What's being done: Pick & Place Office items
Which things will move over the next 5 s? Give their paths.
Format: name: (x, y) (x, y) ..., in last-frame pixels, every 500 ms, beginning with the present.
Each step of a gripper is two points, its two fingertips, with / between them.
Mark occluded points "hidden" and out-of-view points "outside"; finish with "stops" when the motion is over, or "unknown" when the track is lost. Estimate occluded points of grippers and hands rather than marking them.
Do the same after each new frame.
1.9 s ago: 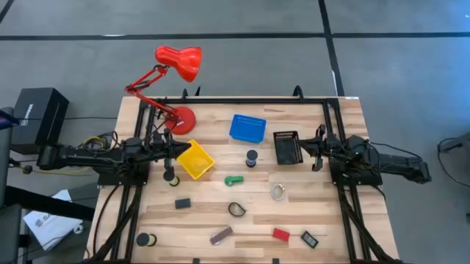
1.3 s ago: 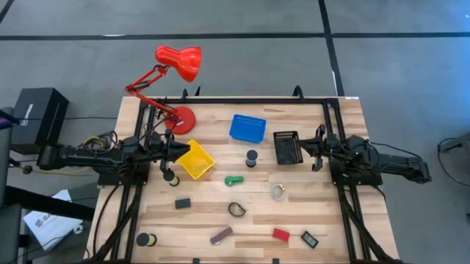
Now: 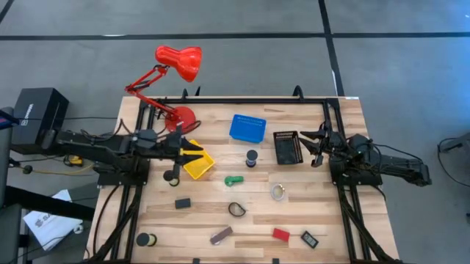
black thread spool: (171, 178) (171, 178) (171, 178) (171, 178) (171, 178) (171, 178) (171, 178) (174, 178) (176, 178) (179, 178) (187, 165)
robot's left gripper: (204, 150)/(203, 156) (195, 156)/(195, 165) (180, 168)/(182, 178) (175, 168)/(179, 179) (168, 168)/(173, 178) (164, 172)/(169, 180) (164, 172)/(169, 181) (166, 172)/(171, 181) (167, 173)/(172, 181) (175, 171)/(178, 179) (184, 162)/(187, 171)

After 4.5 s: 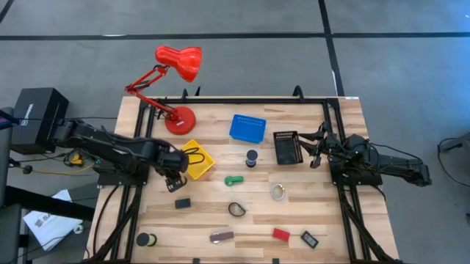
black thread spool: (179, 178) (187, 165) (191, 157) stops
robot's left gripper: (175, 171)/(178, 179) (184, 162)/(187, 171) (186, 148)/(190, 156) (186, 147)/(191, 156) (186, 142)/(193, 153) (186, 136)/(193, 147) (198, 145)/(202, 157) (207, 158)/(209, 172) (209, 157)/(211, 171) (214, 147)/(215, 162) (214, 147)/(215, 161)
robot's right gripper: (297, 139)/(299, 134) (297, 139)/(299, 134) (297, 139)/(299, 134) (297, 139)/(299, 134) (297, 139)/(299, 134) (297, 139)/(299, 134) (297, 139)/(299, 134) (298, 138)/(300, 133) (304, 151)/(303, 145) (287, 165)/(286, 159) (264, 185)/(263, 179)

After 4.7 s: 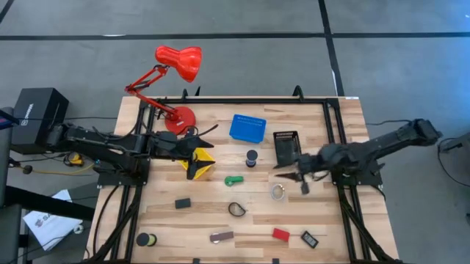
robot's right gripper: (274, 176)/(272, 169) (267, 187)/(266, 181) (277, 190)/(274, 185) (276, 188)/(276, 187) (256, 155)/(256, 155) (247, 115)/(247, 114) (244, 115)/(245, 115) (245, 117)/(245, 117) stops

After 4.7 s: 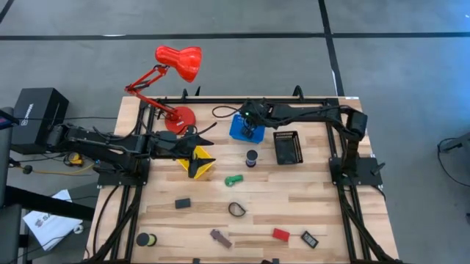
robot's right gripper: (249, 118)/(249, 117) (246, 120)/(247, 118) (245, 122)/(247, 117) (243, 125)/(246, 120) (247, 125)/(249, 119) (250, 132)/(252, 126) (261, 137)/(263, 131) (273, 144)/(274, 138) (278, 185)/(279, 178) (284, 208)/(284, 200) (283, 214)/(285, 207)

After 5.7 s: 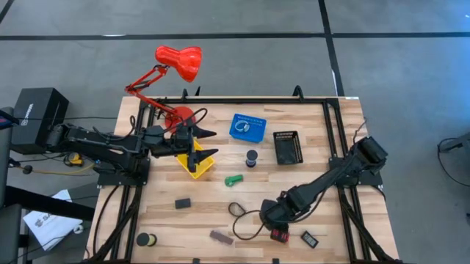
robot's right gripper: (278, 228)/(280, 220) (273, 229)/(275, 219) (273, 243)/(275, 232) (276, 243)/(279, 231) (277, 241)/(279, 230) (276, 240)/(279, 229) (277, 240)/(280, 228) (277, 235)/(278, 227) (277, 220)/(279, 212) (284, 166)/(287, 158) (284, 149)/(287, 142)

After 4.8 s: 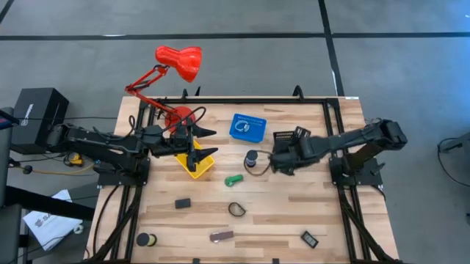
robot's left gripper: (216, 132)/(218, 148) (216, 133)/(218, 148) (216, 133)/(218, 148) (216, 133)/(218, 148) (216, 132)/(218, 148) (216, 133)/(217, 147) (216, 134)/(217, 147) (218, 153)/(213, 168) (217, 151)/(213, 167) (221, 150)/(216, 166) (218, 171)/(212, 185)
robot's right gripper: (286, 150)/(289, 143) (282, 146)/(283, 139) (279, 145)/(281, 138) (280, 146)/(282, 138) (280, 147)/(281, 140) (283, 145)/(284, 138) (281, 149)/(282, 141) (272, 163)/(273, 155) (266, 160)/(267, 152) stops

